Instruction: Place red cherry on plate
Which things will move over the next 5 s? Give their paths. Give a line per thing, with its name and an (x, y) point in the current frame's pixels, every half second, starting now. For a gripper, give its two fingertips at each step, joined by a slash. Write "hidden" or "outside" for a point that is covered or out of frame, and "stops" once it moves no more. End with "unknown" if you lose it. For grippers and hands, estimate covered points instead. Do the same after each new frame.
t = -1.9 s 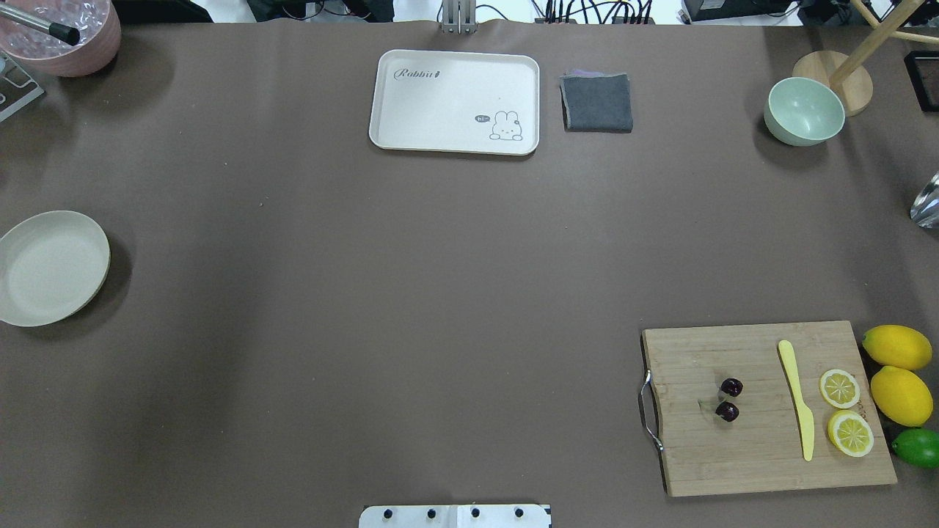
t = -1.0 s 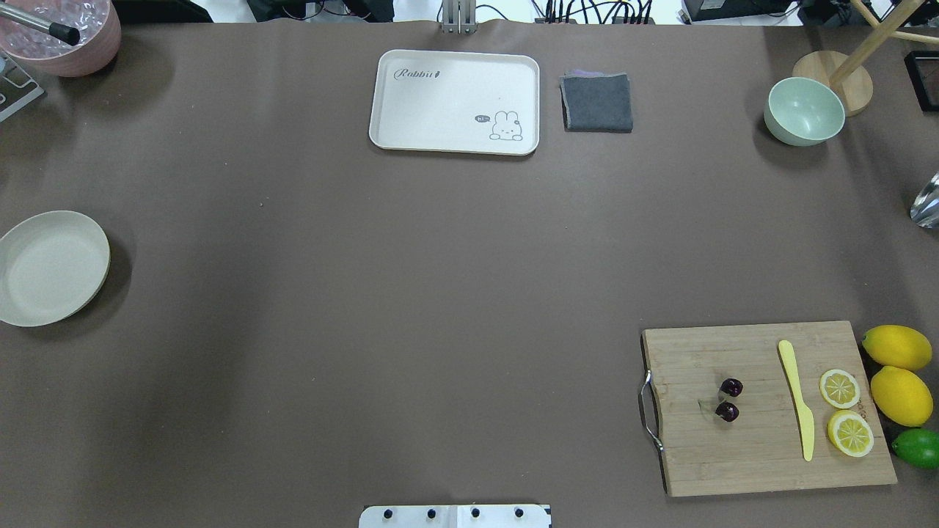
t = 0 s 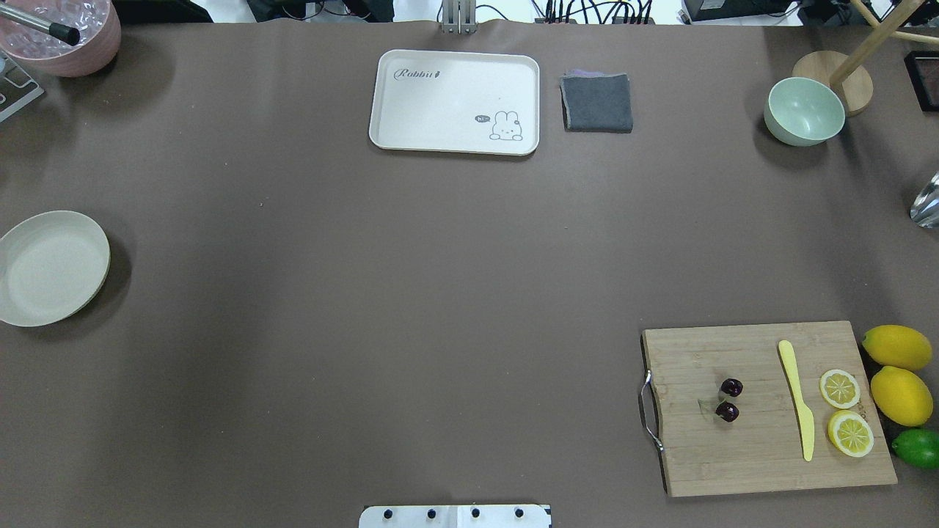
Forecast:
round cream plate: (48, 268) (48, 268) (48, 268) (48, 268) (48, 268) (46, 268) (67, 270) (130, 250) (271, 235) (397, 251) (445, 273)
robot's left gripper: outside outside outside/(15, 193) outside/(32, 242) outside/(17, 269) (3, 277)/(12, 281) (21, 269)/(23, 270) (80, 244)/(82, 245) (223, 240)/(224, 240) (344, 262)/(346, 262) (392, 285)/(394, 284)

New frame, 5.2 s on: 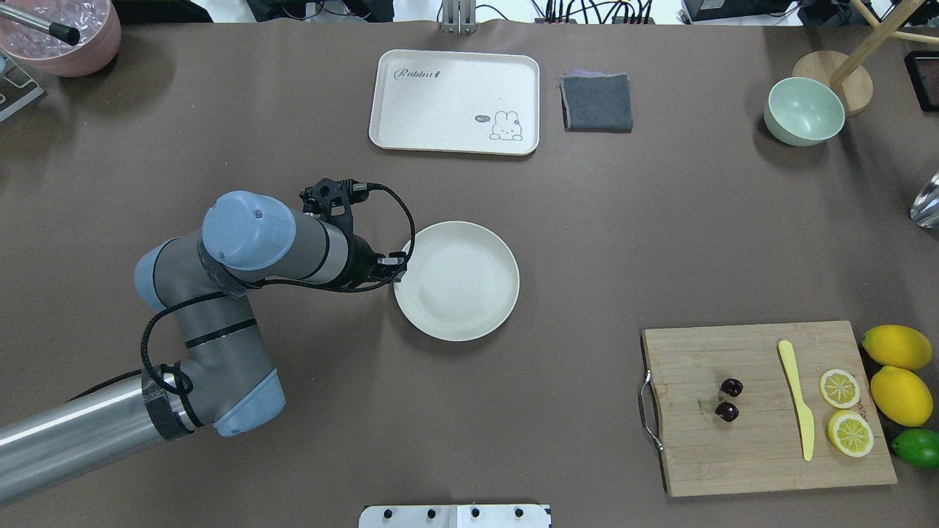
pair of dark red cherries: (728, 399) (728, 399) (728, 399) (728, 399) (728, 399) (728, 399) (728, 399) (723, 397) (718, 395) (653, 373) (528, 337)
robot's left gripper: (395, 290)/(399, 289) (348, 267)/(388, 262) (155, 184)/(206, 190) outside outside outside outside outside outside outside outside
robot's right gripper: outside outside (856, 245)/(912, 245) (780, 300)/(836, 298) (731, 342)/(788, 346) (712, 370)/(763, 379) (712, 377)/(755, 385) (717, 382)/(746, 387) (716, 379)/(733, 382) (651, 354)/(667, 357) (533, 321)/(550, 326)

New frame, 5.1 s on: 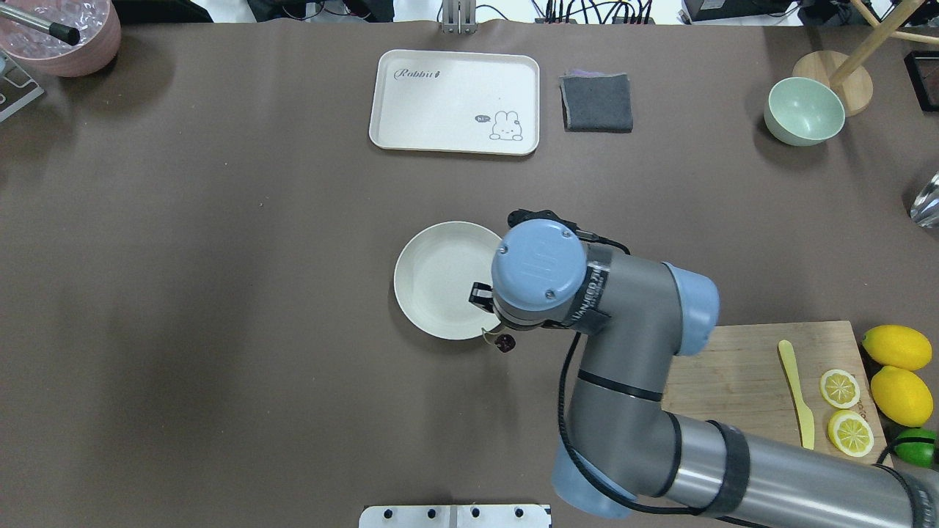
pair of dark red cherries: (508, 331) (443, 291) (440, 285) stops
robot's right gripper: (515, 315)/(532, 319) (448, 273)/(463, 279) (442, 266)/(475, 276) (514, 254)/(569, 263) (672, 204)/(735, 201) (858, 183)/(923, 167) outside outside outside outside outside

